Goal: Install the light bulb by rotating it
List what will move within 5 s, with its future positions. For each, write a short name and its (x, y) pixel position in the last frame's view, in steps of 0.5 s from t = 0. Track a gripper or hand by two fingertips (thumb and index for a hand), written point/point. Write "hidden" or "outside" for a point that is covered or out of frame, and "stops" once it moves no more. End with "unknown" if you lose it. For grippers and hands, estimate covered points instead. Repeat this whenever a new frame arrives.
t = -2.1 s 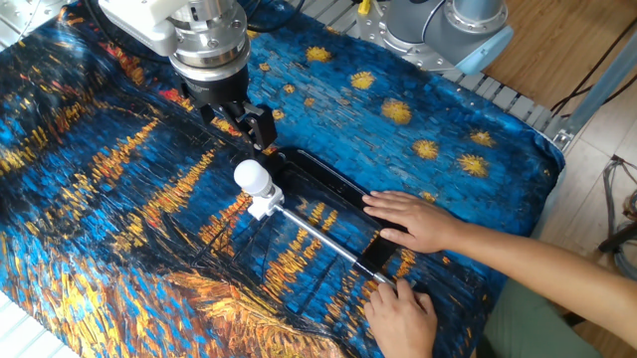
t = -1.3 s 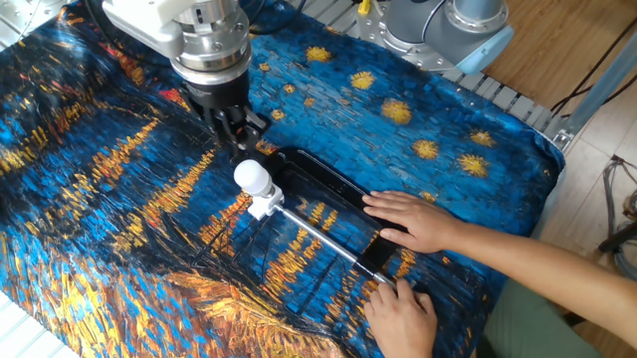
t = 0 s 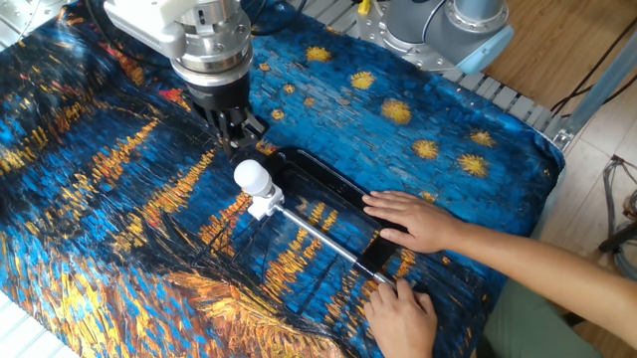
gripper: (233, 149)/(233, 148) (241, 148)/(240, 147) (244, 149)/(243, 148) (247, 152)/(246, 152) (248, 153)/(248, 152) (242, 151)/(242, 150) (239, 150)/(238, 149) (236, 146)/(235, 146) (239, 148)/(238, 148) (240, 152)/(240, 151) (243, 155)/(240, 153)

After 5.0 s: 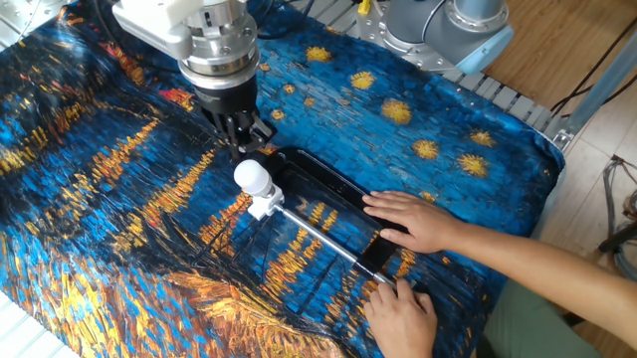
white light bulb: (254, 179) (254, 179) (254, 179) (254, 179) (254, 179) (257, 177) (267, 174) (274, 172) stops
lamp stand with black base, metal rod and white socket: (328, 223) (328, 223) (328, 223) (328, 223) (329, 223) (331, 223) (338, 222) stops
hand on the right: (381, 233)/(364, 210) (381, 233)/(364, 210) (381, 233)/(365, 210) (381, 233)/(365, 210) (381, 232)/(366, 210) (383, 228)/(369, 211) (389, 223)/(377, 211) (395, 219)/(384, 212) stops
gripper: (243, 155)/(240, 153) (256, 156)/(234, 146) (264, 159)/(229, 149) (274, 157)/(226, 150) (277, 156)/(225, 154) (284, 147)/(231, 150) (285, 142)/(231, 146) (289, 142)/(234, 149) (282, 150)/(231, 158) (276, 154)/(229, 162) (277, 157)/(231, 164)

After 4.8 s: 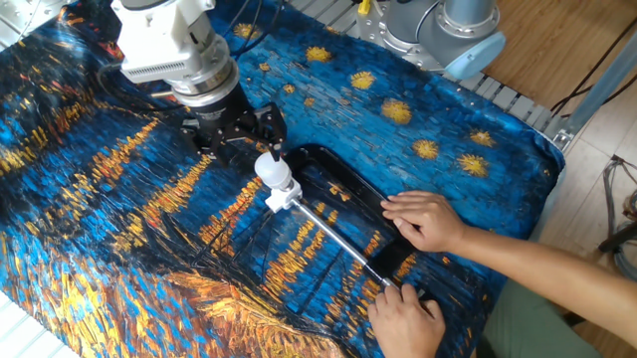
white light bulb: (274, 172) (274, 172) (274, 172) (274, 172) (274, 172) (273, 173) (273, 174) (271, 176) (265, 179) (258, 184) (255, 186)
hand on the right: (395, 221)/(383, 214) (395, 221)/(383, 214) (395, 221)/(383, 214) (395, 221)/(383, 214) (395, 221)/(383, 214) (395, 221)/(383, 214) (395, 221)/(383, 214) (394, 222)/(382, 214) (391, 224)/(378, 214) (387, 228)/(373, 214) (386, 230)/(370, 215)
gripper: (276, 156)/(230, 163) (281, 160)/(236, 165) (286, 164)/(244, 169) (288, 166)/(247, 169) (288, 168)/(252, 170) (288, 168)/(258, 170) (285, 170)/(262, 171) (277, 176)/(271, 176) (268, 176)/(267, 176) (259, 183)/(259, 183) (256, 187)/(256, 187)

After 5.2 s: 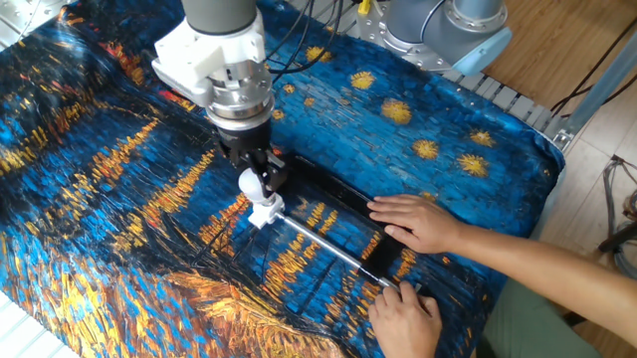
white light bulb: (256, 186) (259, 185) (263, 182) (266, 180) (268, 179) (261, 177) (260, 176) (262, 178) (265, 180) stops
gripper: (257, 187)/(257, 187) (262, 185)/(262, 185) (267, 182)/(266, 181) (273, 181)/(273, 180) (280, 183)/(280, 183) (267, 177)/(267, 177) (262, 175)/(261, 174) (265, 177)/(265, 176) (268, 179)/(268, 179) stops

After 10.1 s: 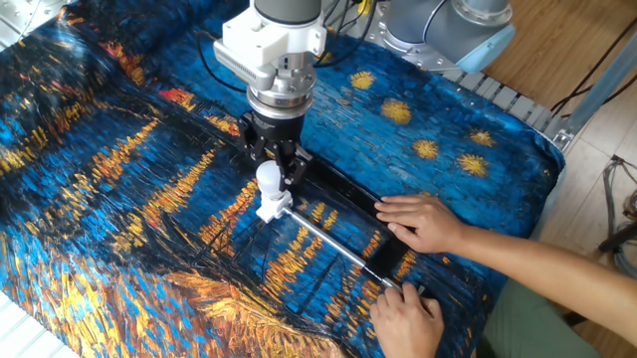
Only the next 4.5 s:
white light bulb: (270, 180) (270, 179) (271, 179) (271, 179) (273, 178) (273, 178) (279, 181) (288, 185) stops
gripper: (274, 179)/(274, 179) (274, 177)/(274, 176) (275, 177)/(275, 177) (274, 180)/(274, 180) (295, 179)/(265, 159) (306, 171)/(270, 156) (310, 168)/(272, 164) (306, 165)/(267, 168) (306, 160)/(265, 160) (310, 173)/(272, 164)

